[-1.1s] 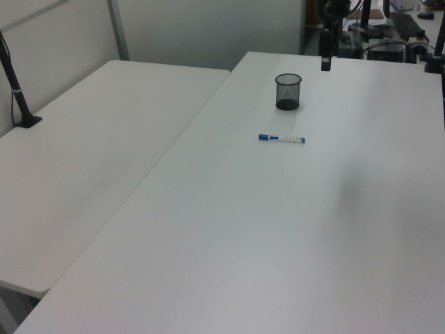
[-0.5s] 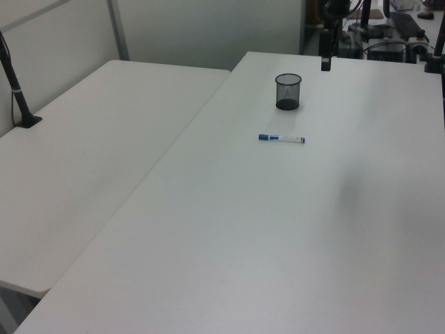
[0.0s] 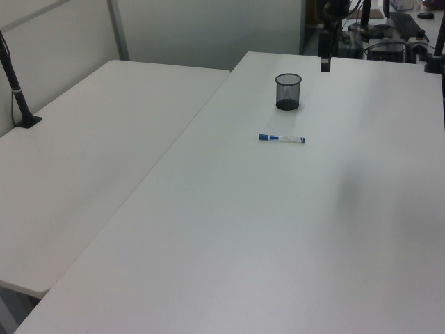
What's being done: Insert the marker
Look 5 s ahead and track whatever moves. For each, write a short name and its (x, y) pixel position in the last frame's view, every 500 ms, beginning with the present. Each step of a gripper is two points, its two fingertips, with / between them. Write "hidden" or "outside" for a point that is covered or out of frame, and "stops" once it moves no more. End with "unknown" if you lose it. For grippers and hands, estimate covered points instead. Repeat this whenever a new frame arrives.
blue and white marker: (282, 138) (282, 138) (282, 138) (282, 138) (282, 138) (282, 139) (281, 138) (276, 126) (274, 81) (277, 60) (284, 68)
gripper: (332, 57)/(325, 71) (317, 64)/(309, 78) (296, 79)/(286, 92) (280, 98)/(270, 111) (273, 113)/(263, 126) (272, 130)/(267, 139) (271, 136)/(269, 140) (264, 124)/(262, 126) (265, 74)/(262, 77) (271, 51)/(267, 52) (278, 59)/(274, 61)

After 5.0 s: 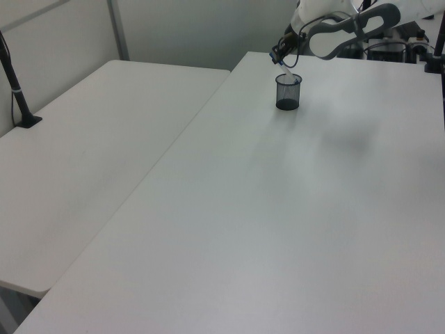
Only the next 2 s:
blue and white marker: (284, 69) (286, 85) stops
gripper: (278, 60)/(274, 62) (283, 60)/(271, 65) (271, 60)/(253, 69) (275, 58)/(259, 68) (312, 55)/(300, 71)

